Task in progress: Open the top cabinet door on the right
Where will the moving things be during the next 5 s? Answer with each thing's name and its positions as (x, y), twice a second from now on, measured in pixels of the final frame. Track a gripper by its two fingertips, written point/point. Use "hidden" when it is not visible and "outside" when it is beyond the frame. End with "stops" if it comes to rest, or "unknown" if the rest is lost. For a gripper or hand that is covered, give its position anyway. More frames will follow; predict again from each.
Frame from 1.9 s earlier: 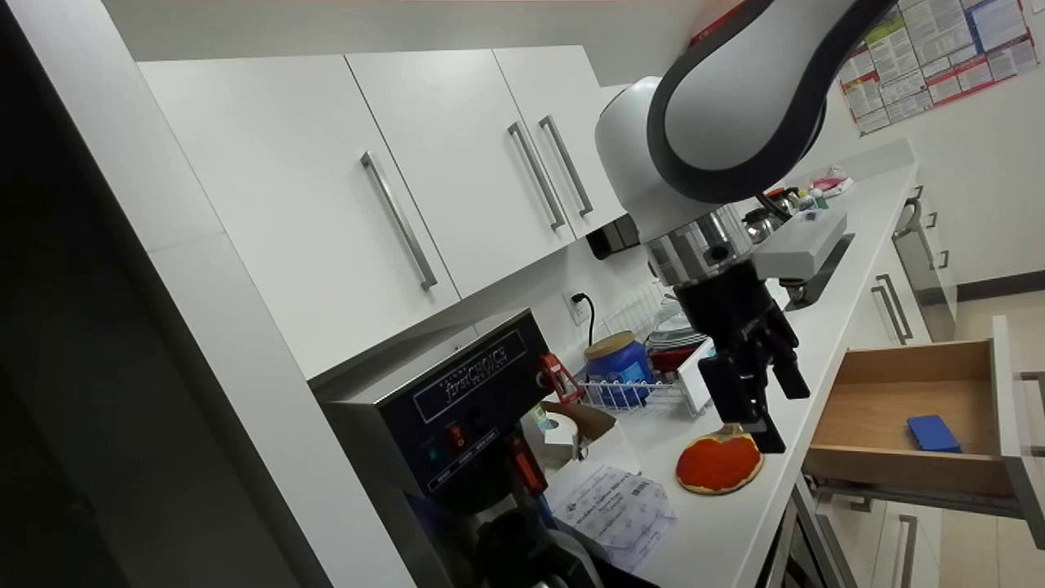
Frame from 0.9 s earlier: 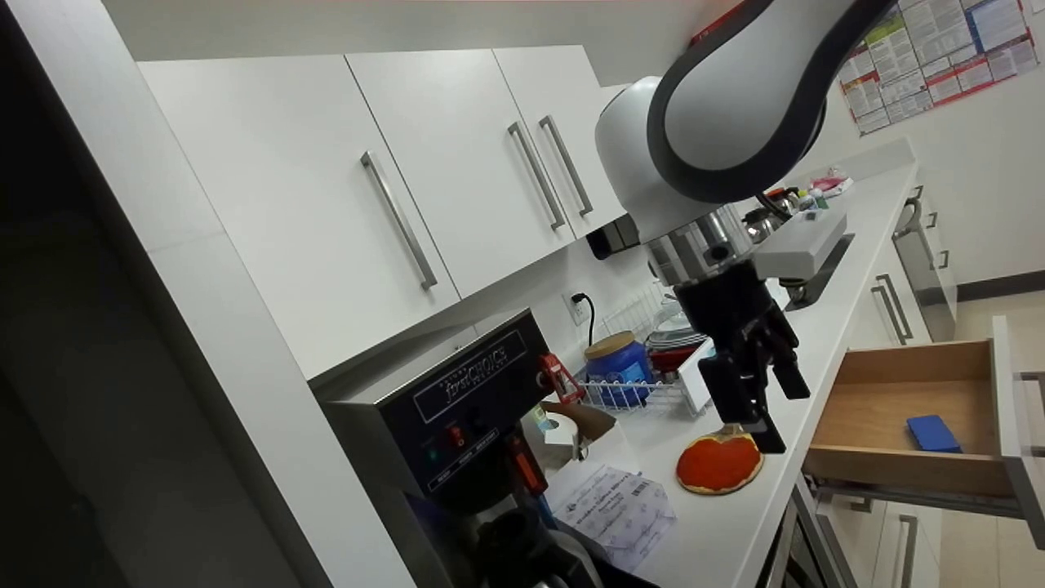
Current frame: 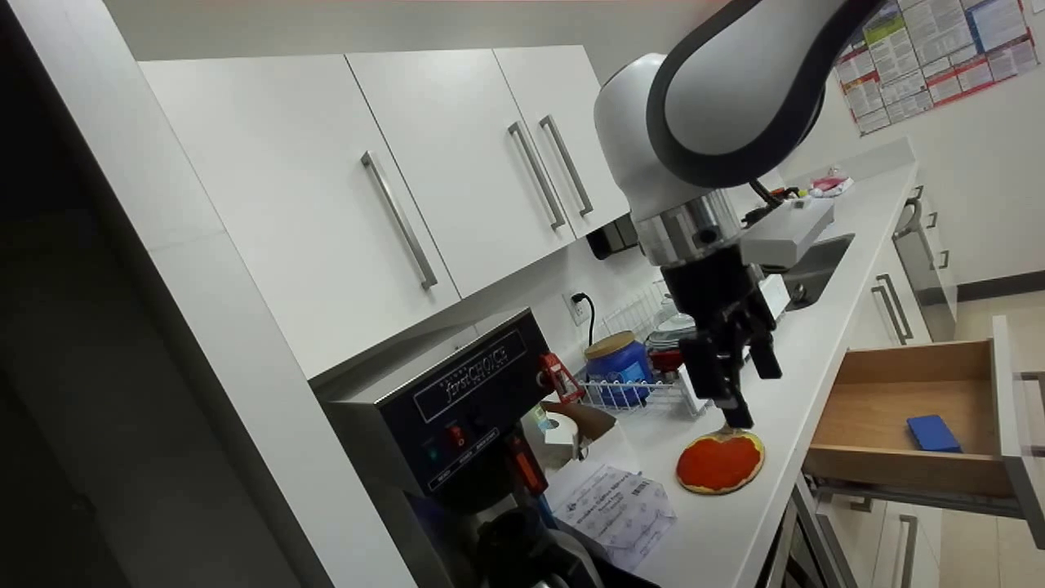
gripper: (768, 379)/(743, 424) (696, 239)/(659, 264) (690, 209)/(651, 233) (688, 208)/(649, 231) (641, 143)/(607, 162) (616, 125)/(586, 143) (615, 119)/(584, 137) (613, 144)/(585, 160) (600, 146)/(572, 159) (599, 150)/(572, 164) (601, 159)/(573, 171)

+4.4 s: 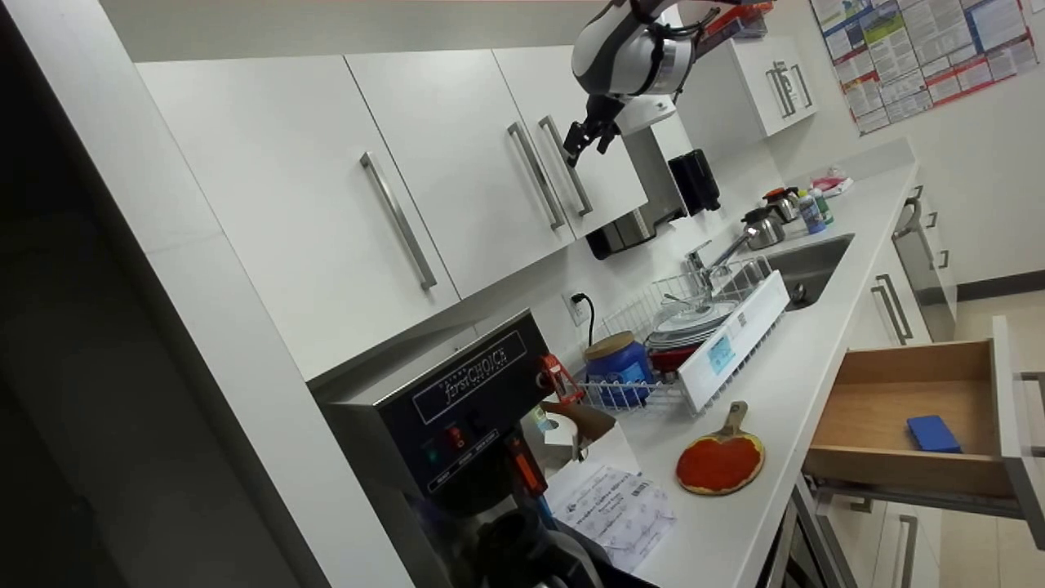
white cabinet door with metal handle: (573, 134) (573, 134) (573, 134) (573, 134) (573, 134) (576, 132) (582, 128) (593, 122) (608, 114) (637, 99) (653, 91)
gripper: (599, 151)/(572, 164) (600, 157)/(573, 169) (603, 171)/(574, 181) (598, 178)/(573, 186) (583, 185)/(574, 188) (583, 185)/(577, 187) (597, 178)/(592, 179) (615, 170)/(611, 170) (636, 159)/(633, 159) (690, 132)/(688, 132) (720, 118)/(716, 119)

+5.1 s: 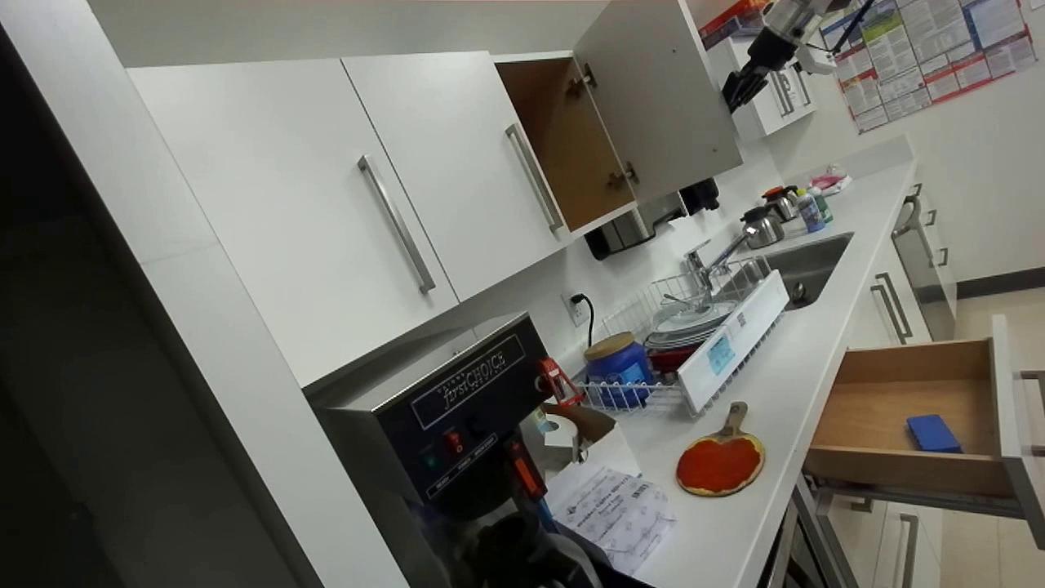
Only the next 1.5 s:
gripper: (722, 118)/(717, 118) (732, 119)/(712, 119) (757, 42)/(721, 38) (752, 8)/(709, 18)

